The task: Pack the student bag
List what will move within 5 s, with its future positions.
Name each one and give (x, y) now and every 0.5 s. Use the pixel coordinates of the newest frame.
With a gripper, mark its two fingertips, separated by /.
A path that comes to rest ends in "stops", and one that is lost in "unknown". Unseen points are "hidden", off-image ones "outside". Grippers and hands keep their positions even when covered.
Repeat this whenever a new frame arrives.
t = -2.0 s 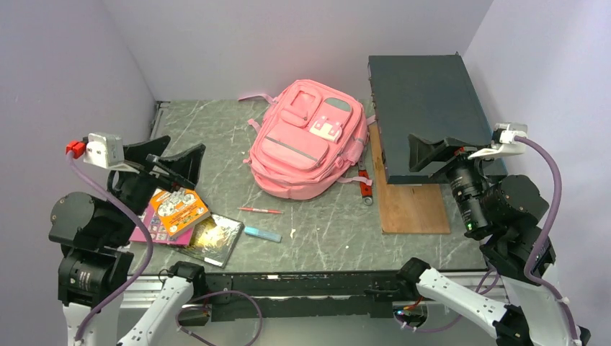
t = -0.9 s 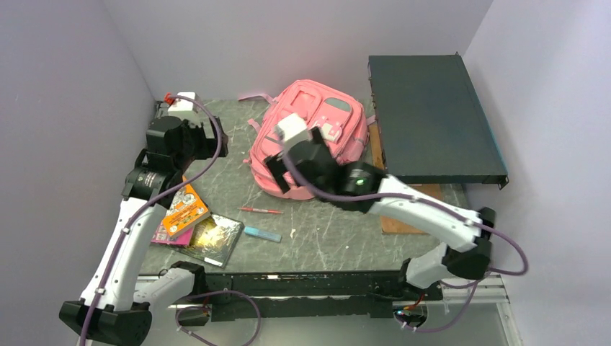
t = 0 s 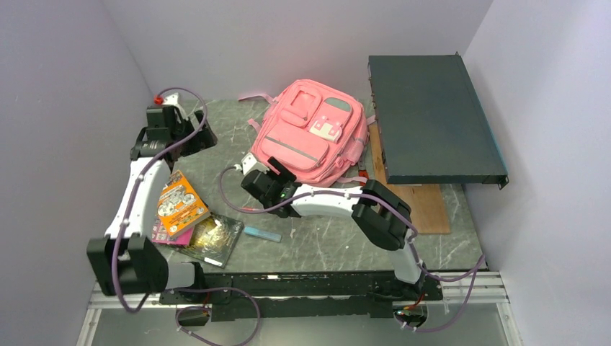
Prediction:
pink backpack: (308, 140) (311, 136) (315, 138) (317, 139) (319, 143) (320, 142) (322, 141) (322, 139) (322, 139) stops
robot's left gripper: (191, 148)/(216, 139) (230, 162)/(244, 149) (259, 166)/(270, 154) (266, 163)/(270, 158) (273, 165)/(273, 165) (279, 165)/(279, 165) stops
robot's right gripper: (271, 186)/(286, 170) (281, 183)/(281, 183) (292, 178)/(292, 178) (295, 182)/(295, 182) (273, 176)/(294, 167) (261, 185)/(280, 177) (273, 184)/(277, 167) (272, 170)/(273, 161) (273, 166)/(274, 163) (274, 165)/(277, 163) (276, 167)/(277, 167)

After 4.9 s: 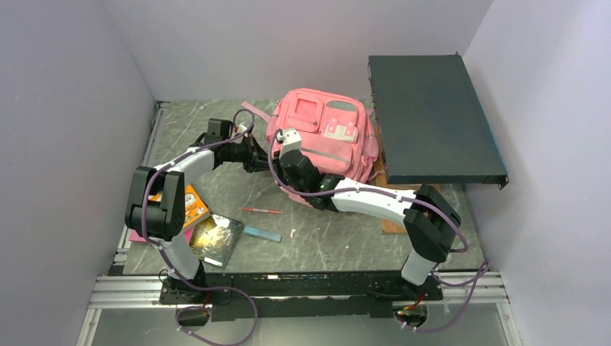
pink backpack: (323, 144) (322, 143) (322, 146) (320, 147) (316, 148) (312, 149) (309, 149) (309, 149) (304, 147) (298, 145) (295, 145)
robot's left gripper: (279, 165)/(279, 165) (278, 170)/(278, 170) (279, 172)/(279, 172) (274, 168)/(274, 168) (265, 162)/(265, 162) (249, 166)/(261, 154) (270, 195)/(283, 183) (283, 194)/(288, 188) (271, 172)/(271, 172) (247, 162)/(247, 162) (250, 160)/(250, 160)
robot's right gripper: (276, 167)/(278, 166) (276, 174)/(276, 173) (285, 179)/(286, 179) (301, 189)/(302, 188) (315, 194)/(316, 194) (304, 196)/(305, 195) (298, 192)/(299, 192) (298, 194)/(299, 194) (294, 188)/(295, 188) (311, 185)/(312, 185) (333, 174)/(334, 174)

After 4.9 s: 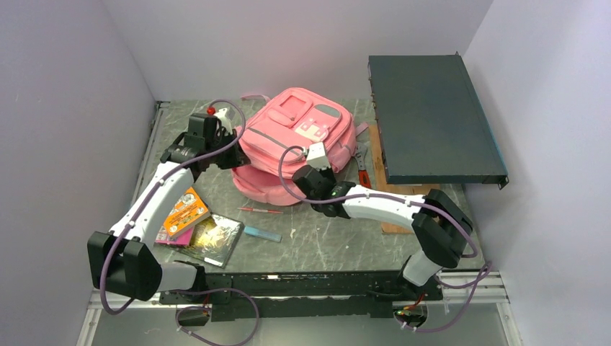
robot's left gripper: (249, 161)/(249, 161) (251, 159)/(251, 159) (254, 159)/(254, 159) (266, 163)/(266, 163) (275, 174)/(280, 174) (257, 164)/(277, 166) (190, 170)/(223, 169) (168, 189)/(202, 187) (177, 200)/(209, 200) (177, 205)/(209, 206) (179, 206)/(210, 207)
robot's right gripper: (328, 176)/(329, 176) (337, 171)/(338, 171) (337, 171)/(341, 169) (307, 177)/(323, 169) (290, 195)/(303, 185) (303, 203)/(317, 193) (275, 201)/(291, 194) (212, 214)/(228, 218) (203, 216)/(219, 223) (202, 214)/(210, 218) (203, 212)/(205, 213)

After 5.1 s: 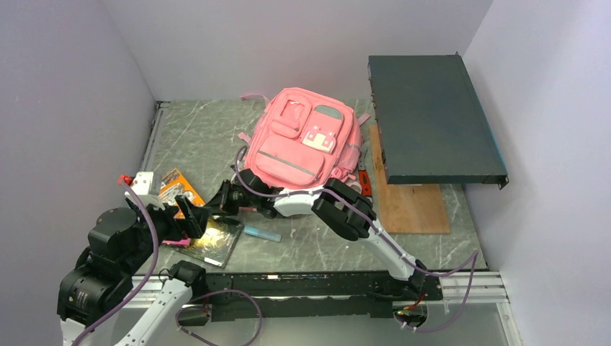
orange book: (179, 202) (205, 190) (235, 162) (253, 162) (259, 157) (262, 146) (282, 171) (290, 197) (288, 200) (281, 186) (276, 176)
pink book: (162, 223) (162, 223) (153, 229) (143, 234) (142, 234) (142, 234) hidden (142, 234) hidden (142, 234) (142, 234)
robot's left gripper: (179, 206)/(210, 207) (186, 207)/(215, 207) (202, 212)/(224, 199) (237, 196)/(246, 179) (251, 184)/(253, 169) (252, 168)/(253, 166) (259, 194)/(261, 197) (262, 215)/(263, 220) (263, 213)/(262, 225) (263, 192)/(262, 206) (264, 176)/(264, 177)
robot's right gripper: (204, 211)/(204, 212) (228, 194)/(229, 195) (253, 171)/(254, 172) (270, 173)/(271, 174) (275, 172)/(276, 173) (278, 188)/(285, 185) (312, 167)/(337, 149) (299, 184)/(307, 164) (304, 201)/(303, 198) (298, 176)/(297, 175) (293, 172)/(293, 171)

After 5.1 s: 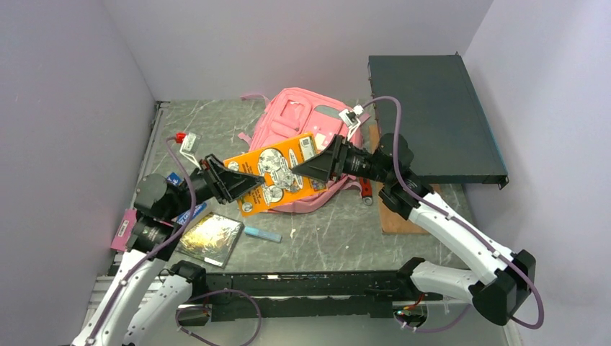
orange book: (275, 174) (181, 172) (188, 197) (189, 198) (192, 194) (213, 188) (258, 181) (269, 173) (263, 162) hidden hidden
robot's left gripper: (261, 175)/(262, 176) (172, 183)/(178, 180) (185, 203)/(190, 200) (181, 203)/(187, 201) (188, 198)/(194, 196) (205, 189)/(211, 187) (247, 182)/(250, 179) (257, 174)/(258, 170) (260, 160)/(262, 157) (275, 141)/(277, 138) (295, 133)/(297, 129)
robot's right gripper: (293, 168)/(297, 166) (299, 168)/(319, 162) (281, 193)/(294, 184) (268, 194)/(277, 186) (273, 192)/(279, 186) (278, 175)/(278, 175) (280, 139)/(280, 139) (273, 147)/(273, 147) (264, 140)/(264, 140) (262, 135)/(262, 135) (271, 125)/(271, 125)

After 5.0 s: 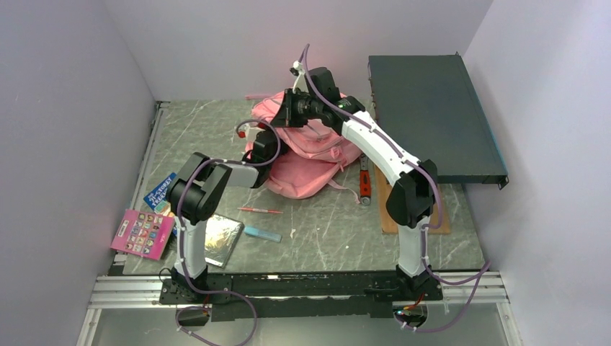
robot's left gripper: (295, 133)/(296, 129) (296, 144)/(302, 125) (292, 150)/(294, 147) (307, 142)/(308, 138) (298, 157)/(305, 140) (281, 173)/(294, 159) (277, 166)/(290, 163) (258, 162)/(274, 164) (205, 185)/(233, 188) (184, 175)/(214, 174) (184, 169)/(215, 169)
robot's right gripper: (270, 125)/(270, 125) (275, 122)/(275, 122) (273, 130)/(273, 130) (277, 129)/(277, 129) (278, 132)/(278, 132) (280, 136)/(280, 136) (279, 144)/(279, 144) (286, 144)/(286, 144) (279, 148)/(292, 144) (244, 178)/(265, 175) (193, 237)/(213, 236)

